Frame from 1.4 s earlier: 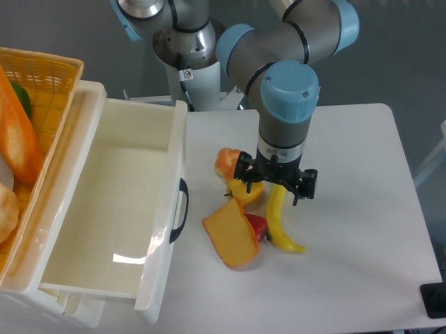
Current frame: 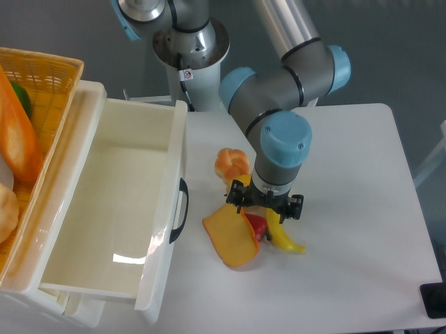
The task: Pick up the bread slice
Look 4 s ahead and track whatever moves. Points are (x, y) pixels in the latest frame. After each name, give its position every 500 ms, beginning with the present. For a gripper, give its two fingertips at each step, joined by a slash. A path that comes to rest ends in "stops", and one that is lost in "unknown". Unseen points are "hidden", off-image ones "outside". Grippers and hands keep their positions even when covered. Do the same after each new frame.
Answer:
bread slice: (231, 234) (231, 234) (231, 234) (231, 234) (228, 239) (225, 242) (231, 246) (236, 247) (236, 246)
gripper: (279, 219)/(240, 209) (270, 219)/(232, 213) (262, 217)/(225, 213) (256, 211)/(221, 207) (244, 212)/(222, 209) (239, 213)/(228, 212) (236, 217)/(236, 217) (241, 214)/(241, 214) (250, 212)/(250, 212)

